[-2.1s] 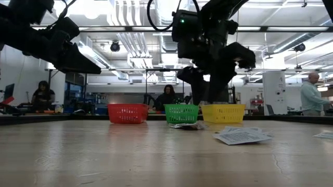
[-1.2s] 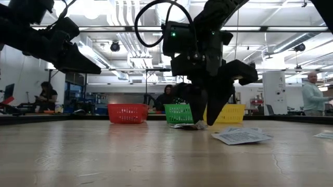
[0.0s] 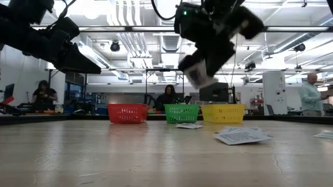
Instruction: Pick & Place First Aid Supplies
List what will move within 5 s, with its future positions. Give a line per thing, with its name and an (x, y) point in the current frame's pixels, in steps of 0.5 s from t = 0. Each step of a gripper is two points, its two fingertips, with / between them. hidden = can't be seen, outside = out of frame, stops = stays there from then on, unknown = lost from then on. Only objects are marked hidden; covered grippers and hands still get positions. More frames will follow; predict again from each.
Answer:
small white sachet: (200, 76) hidden (187, 90) (173, 77) (176, 99) (180, 109) stops
robot's right gripper: (209, 76)/(209, 76) outside (192, 90)/(192, 90) (175, 79)/(175, 79) (179, 99)/(179, 99) (178, 102)/(177, 102) (178, 87)/(177, 87) (175, 65)/(174, 72) (204, 84)/(200, 91) (232, 85)/(228, 91) (242, 78)/(237, 81)

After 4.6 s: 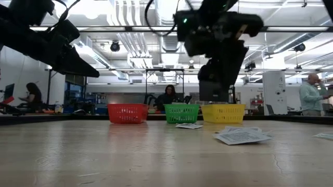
robot's right gripper: (232, 83)/(227, 88) (247, 77)/(242, 81) (259, 80)/(253, 83) (243, 79)/(234, 83) (250, 68)/(228, 77) (224, 91)/(202, 98) (219, 134)/(199, 136) (227, 131)/(209, 133) (236, 134)/(221, 135) (231, 136)/(226, 136) (225, 136)/(225, 136)

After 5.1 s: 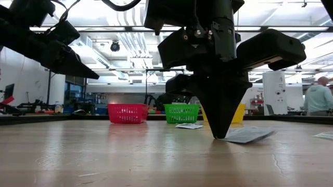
white text-printed packet: (246, 136) (225, 138) (223, 138) (223, 138) (223, 138) (220, 137) (213, 136) (201, 125) (145, 66) (131, 70) hidden
white packet with dark print: (237, 133) (234, 133) (234, 133) (234, 133) (234, 133) (233, 133) (231, 133) (227, 134) (222, 134) stops
robot's left gripper: (96, 77)/(96, 77) (96, 77)/(96, 77) (96, 77)/(96, 77) (93, 84)/(93, 84) (93, 85)/(93, 85) (93, 85)/(93, 85) (93, 85)/(93, 85) (93, 85)/(93, 85) (94, 83)/(94, 83) (98, 77)/(98, 76) (98, 77)/(99, 73)
robot's right gripper: (224, 135)/(224, 135) (200, 101)/(200, 101) (192, 85)/(192, 85) (209, 85)/(201, 91) (201, 114)/(186, 120) (208, 145)/(193, 145) (196, 144)/(194, 144) (183, 110)/(183, 110) (145, 56)/(145, 56) (132, 61)/(132, 61) (141, 27)/(141, 27)

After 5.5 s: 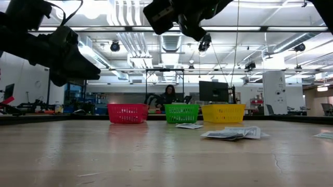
white text-printed packet: hidden (168, 26) (170, 78) (177, 96) (179, 104) (181, 108) stops
robot's right gripper: outside (147, 41)/(147, 41) (168, 72)/(168, 72) (176, 91)/(176, 91) (176, 98)/(176, 98) (175, 92)/(175, 92) (189, 64)/(187, 70) (209, 75)/(205, 81) (244, 82)/(241, 87) (232, 68)/(226, 73) (233, 85)/(228, 88)

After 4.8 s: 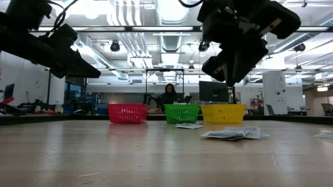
robot's right gripper: (236, 80)/(231, 83) (220, 71)/(214, 75) (215, 54)/(205, 62) (226, 67)/(211, 75) (232, 73)/(216, 82) (247, 88)/(229, 96) (242, 102)/(223, 109) (231, 107)/(211, 113) (221, 119)/(201, 124) (224, 132)/(206, 133) (221, 135)/(210, 135)

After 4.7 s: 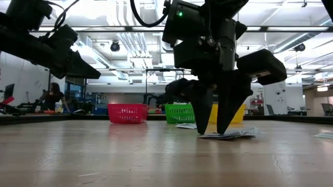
robot's left gripper: (97, 76)/(99, 75) (97, 77)/(99, 75) (97, 77)/(99, 75) (97, 77)/(99, 75) (98, 75)/(99, 73) (104, 59)/(105, 58) (103, 61)/(104, 60) (103, 63)/(103, 62) (103, 63)/(103, 62) (102, 65)/(103, 64) (101, 67)/(102, 65)
robot's right gripper: (222, 134)/(206, 134) (219, 134)/(211, 134) (214, 133)/(212, 133) (210, 131)/(210, 131) (205, 122)/(205, 122) (197, 110)/(197, 110) (189, 102)/(189, 102) (201, 105)/(198, 106) (205, 109)/(196, 110) (199, 111)/(192, 111) (196, 111)/(191, 111)

